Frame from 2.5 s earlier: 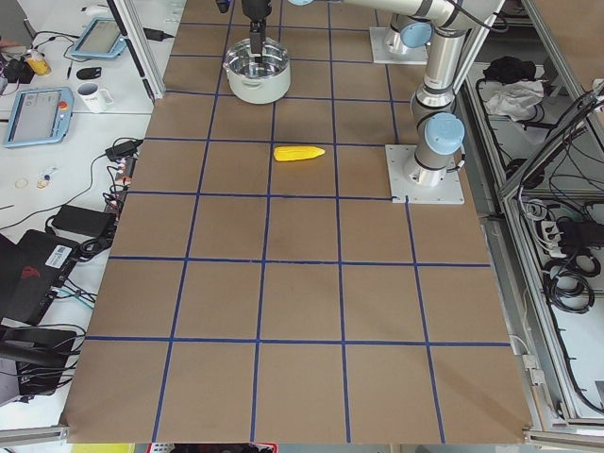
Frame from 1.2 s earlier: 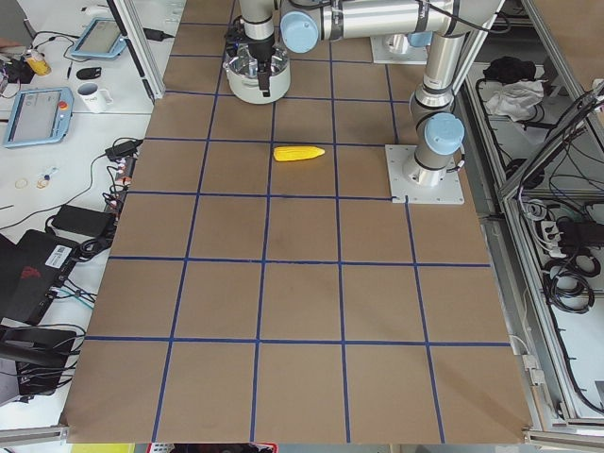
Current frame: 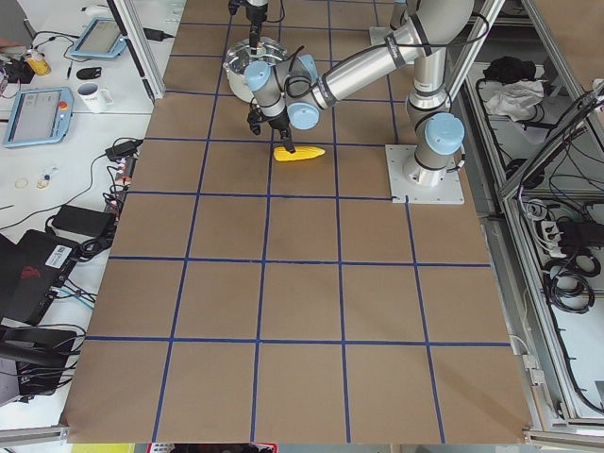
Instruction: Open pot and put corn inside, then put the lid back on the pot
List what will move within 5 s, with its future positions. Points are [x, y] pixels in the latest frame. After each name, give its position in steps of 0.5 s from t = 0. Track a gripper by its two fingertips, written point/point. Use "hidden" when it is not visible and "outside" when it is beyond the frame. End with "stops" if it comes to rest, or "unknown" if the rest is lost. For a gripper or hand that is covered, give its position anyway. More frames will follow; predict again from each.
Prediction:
yellow corn cob: [298, 153] [298, 153] [298, 153] [299, 150] [293, 131] [280, 99] [256, 62] [251, 54] [249, 53] [253, 60] [256, 67]
glass pot lid: [257, 56] [257, 55] [259, 45] [278, 16] hidden hidden hidden hidden hidden hidden hidden
robot's left gripper: [294, 153]/[289, 135] [298, 158]/[293, 140] [292, 163]/[288, 146] [291, 159]/[290, 150] [292, 149]/[291, 142] [271, 106]/[270, 99] [244, 64]/[244, 57] [241, 56]/[241, 49] [240, 59]/[240, 53] [242, 69]/[242, 61] [239, 66]/[240, 51]
robot's right gripper: [254, 55]/[257, 42] [254, 54]/[257, 46] [255, 46]/[257, 38] [276, 5]/outside outside stops

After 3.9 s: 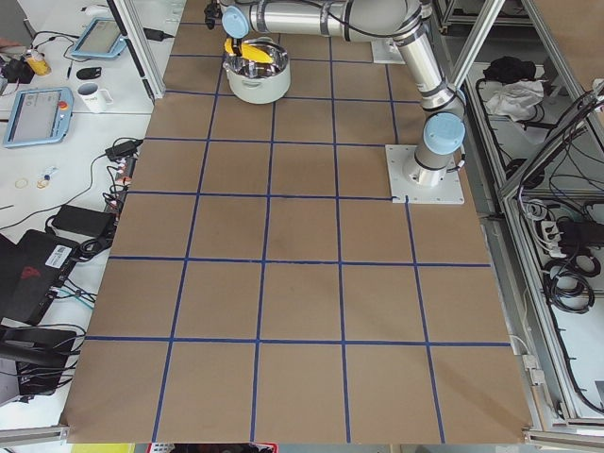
yellow corn cob: [248, 52] [252, 59] [256, 66] [259, 71] stops
glass pot lid: hidden hidden hidden hidden [259, 28] [256, 41] [255, 51] [257, 55] stops
robot's left gripper: [239, 57]/[240, 51] [243, 68]/[243, 62] [239, 68]/[240, 53] [243, 51]/[246, 34] [252, 51]/[257, 33] [268, 71]/[271, 53] [276, 81]/[278, 62] stops
robot's right gripper: outside outside outside outside [262, 6]/outside [251, 41]/[252, 33] [255, 51]/[257, 43] [255, 54]/[257, 46] stops

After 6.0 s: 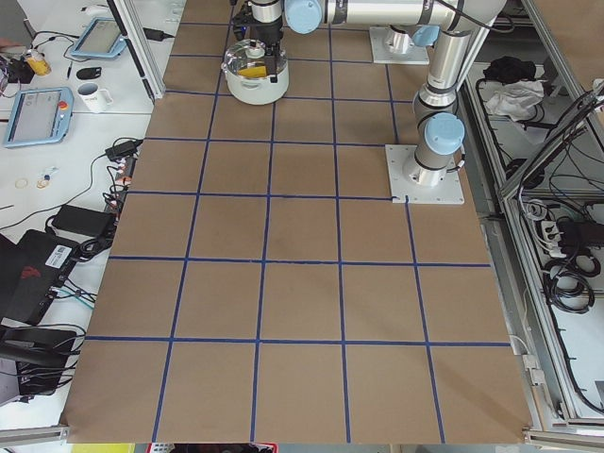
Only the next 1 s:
robot's right gripper: [253, 45]/[256, 31] [282, 8]/outside outside

